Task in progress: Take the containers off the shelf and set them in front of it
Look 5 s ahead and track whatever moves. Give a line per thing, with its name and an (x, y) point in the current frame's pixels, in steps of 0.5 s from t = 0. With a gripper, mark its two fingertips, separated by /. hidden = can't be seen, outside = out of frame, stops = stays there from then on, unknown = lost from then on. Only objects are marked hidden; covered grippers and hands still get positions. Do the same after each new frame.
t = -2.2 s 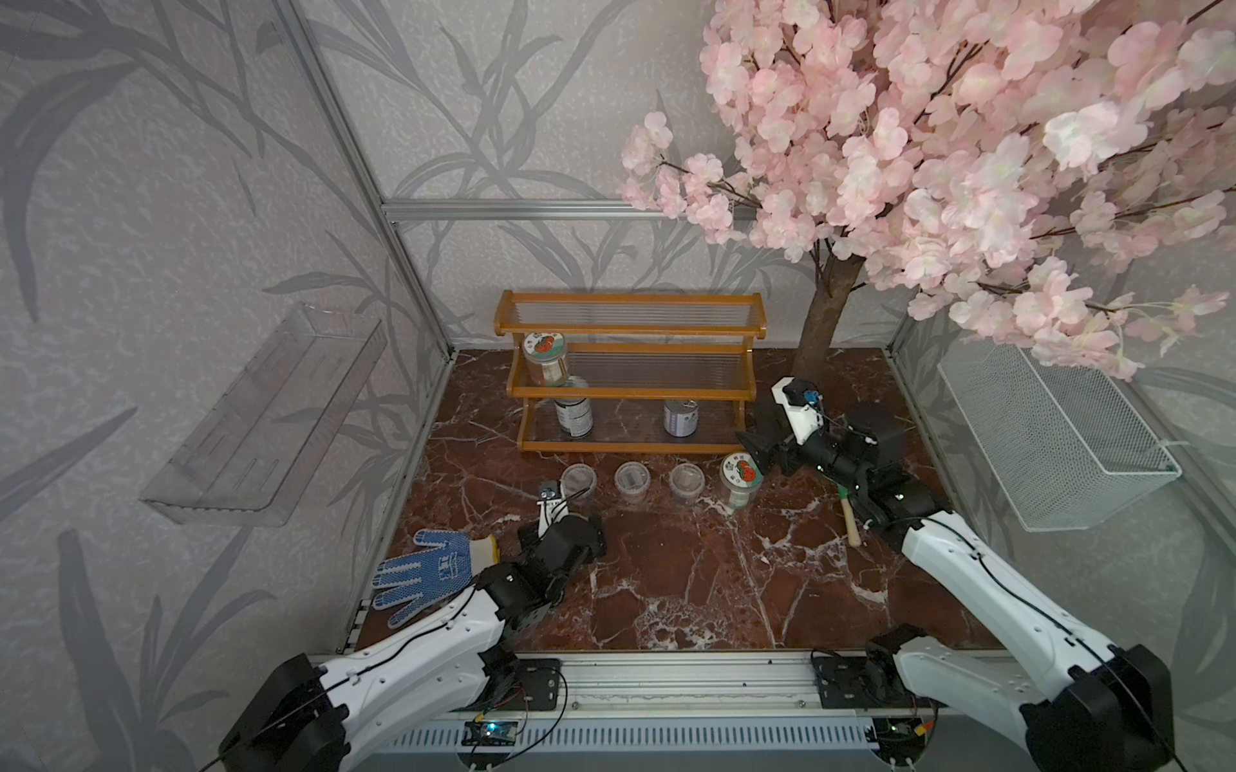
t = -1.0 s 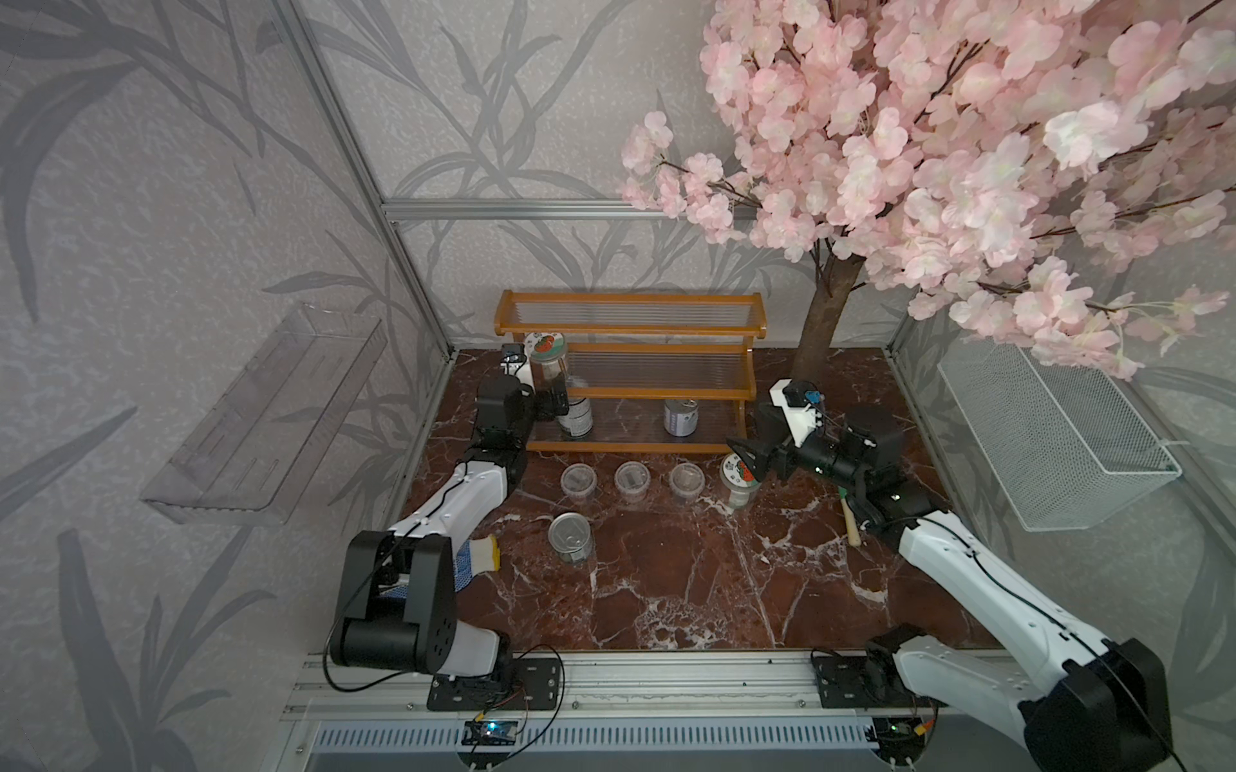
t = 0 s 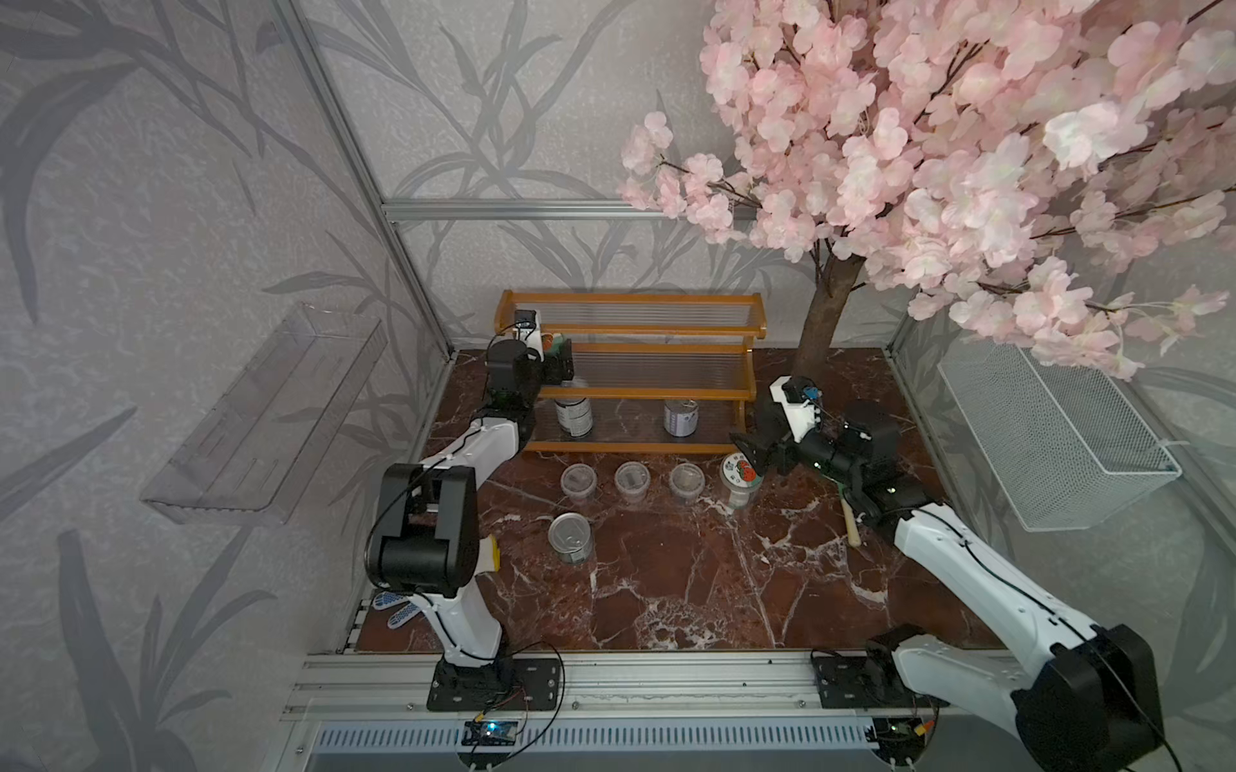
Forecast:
jar with tomato-picture lid: (552, 357) (551, 363) (550, 369) (603, 444) (626, 490) (631, 515) (632, 531) stops
robot's left gripper: (525, 340)/(569, 342) (527, 341)/(567, 345) (525, 353)/(567, 357) (573, 410)/(617, 420) (619, 493)/(662, 507) (615, 509)/(657, 520) (611, 514)/(657, 527) (612, 497)/(662, 510) (554, 443)/(605, 445) (541, 431)/(588, 433) (547, 400)/(592, 402)

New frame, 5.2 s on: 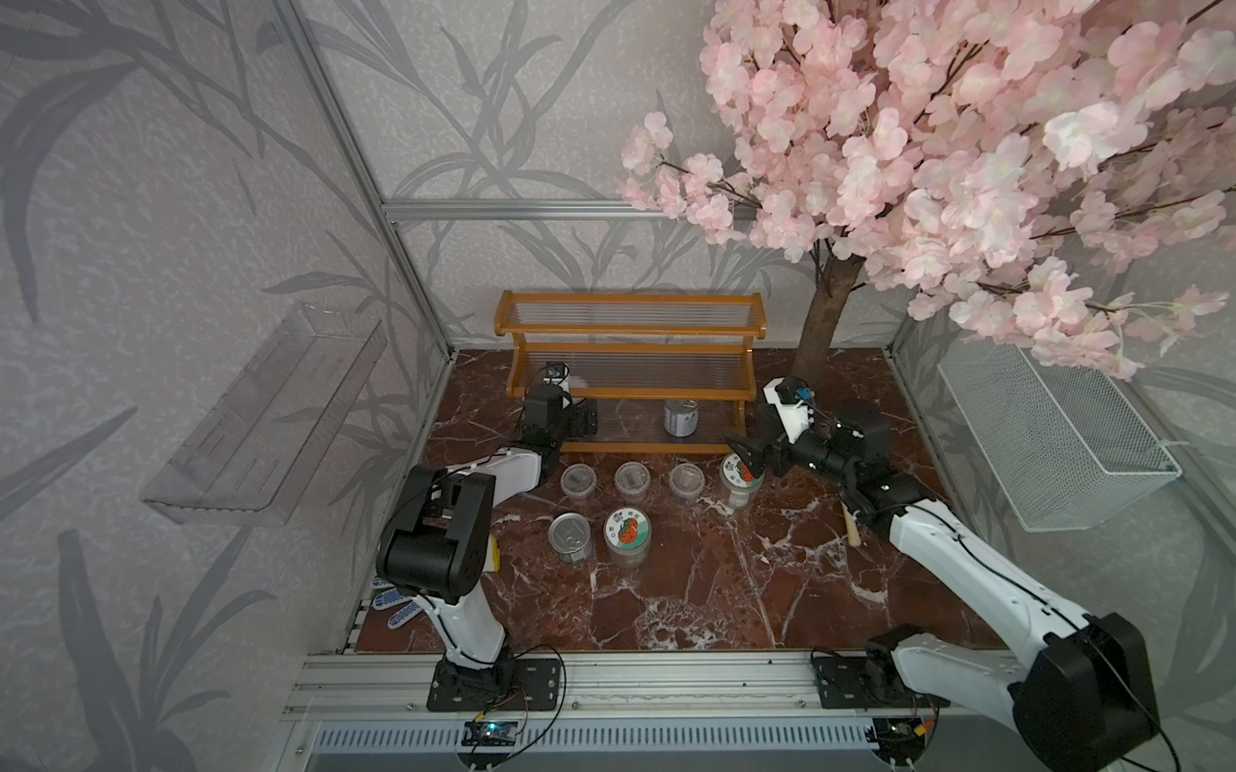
white-labelled can: (574, 407) (574, 407) (574, 407) (572, 413) (571, 411) (580, 416) (633, 452) (687, 487) (700, 506) (702, 520) (699, 528)
robot's left gripper: (547, 400)/(591, 402) (557, 399)/(595, 402) (561, 402)/(593, 405) (558, 410)/(591, 415) (555, 420)/(588, 425) (553, 408)/(588, 413) (587, 415)/(626, 424) (670, 477)/(707, 499) (685, 498)/(718, 524) (684, 512)/(715, 540) (678, 514)/(714, 546)
robot's right gripper: (726, 439)/(759, 409) (728, 442)/(760, 412) (731, 440)/(764, 410) (731, 440)/(764, 410) (730, 440)/(763, 410) (730, 443)/(762, 414) (732, 444)/(764, 415) (743, 444)/(778, 417) (752, 439)/(790, 414) stops

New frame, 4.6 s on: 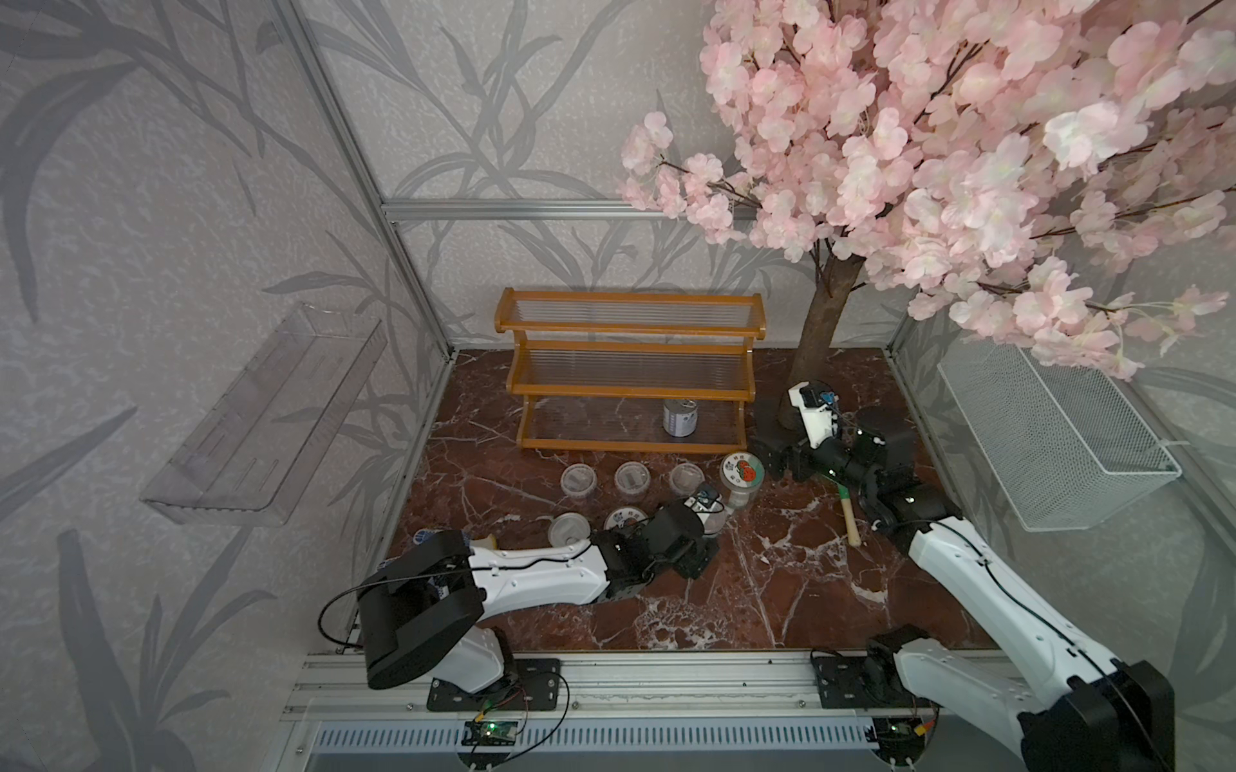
robot's left gripper: (683, 514)/(714, 542) (677, 514)/(713, 545) (671, 511)/(707, 543) (646, 472)/(689, 508) (586, 445)/(632, 461) (580, 442)/(625, 455) (579, 447)/(623, 459) stops
robot's right gripper: (751, 440)/(789, 416) (750, 440)/(788, 417) (744, 445)/(779, 421) (717, 454)/(750, 430) (677, 435)/(713, 416) (670, 422)/(708, 407) (663, 410)/(701, 396) (664, 409)/(693, 397) (662, 418)/(688, 403) (660, 426)/(685, 407) (681, 436)/(707, 412)

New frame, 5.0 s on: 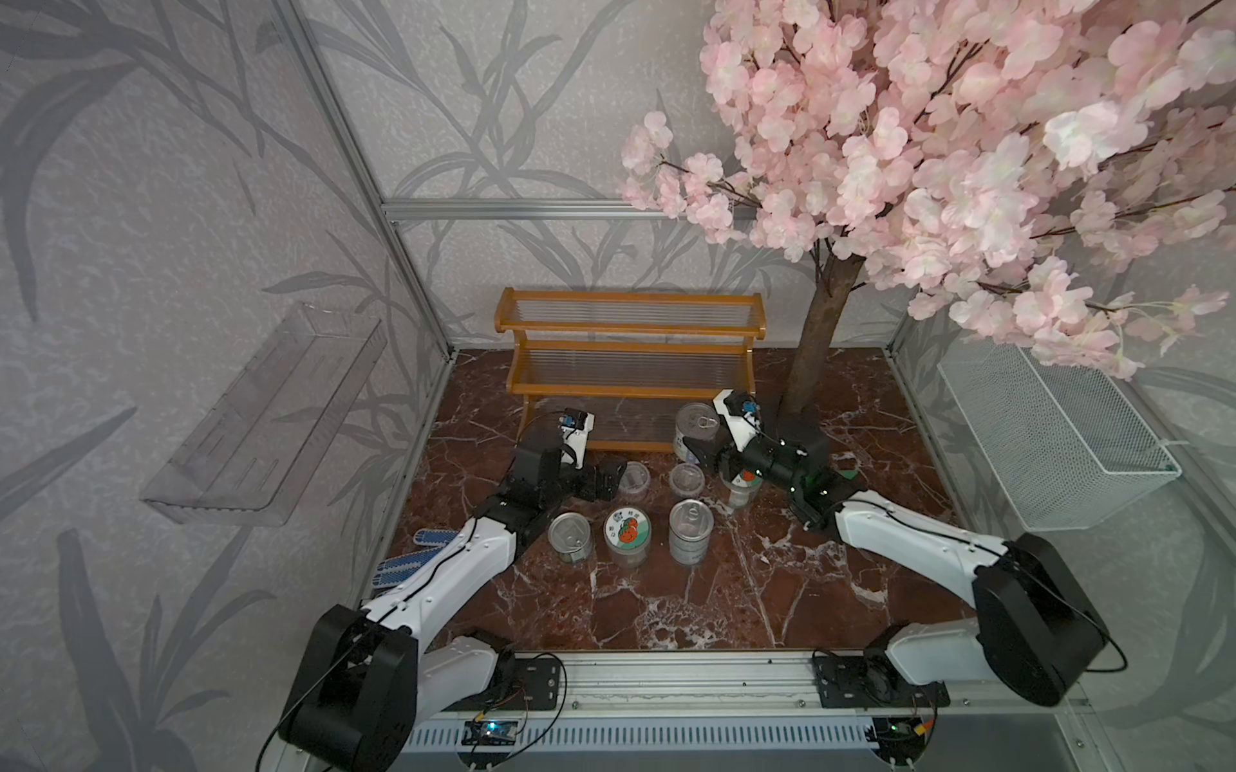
purple-labelled can: (697, 432) (743, 492) (753, 525) (750, 534) (752, 536) stops
robot's left gripper: (581, 453)/(624, 464) (582, 453)/(625, 465) (584, 440)/(628, 451) (586, 446)/(628, 457) (587, 448)/(630, 460) (583, 449)/(626, 461) (582, 450)/(625, 461) (578, 449)/(622, 460) (525, 440)/(574, 443) (453, 471)/(503, 454) (459, 456)/(508, 444)
robot's right gripper: (684, 440)/(709, 415) (736, 500)/(763, 468) (740, 540)/(768, 513) (734, 541)/(764, 518) (737, 543)/(768, 521) (734, 550)/(773, 522) (731, 551)/(772, 523) (732, 540)/(772, 512) (780, 479)/(830, 470) (833, 480)/(882, 491) (820, 452)/(866, 459)

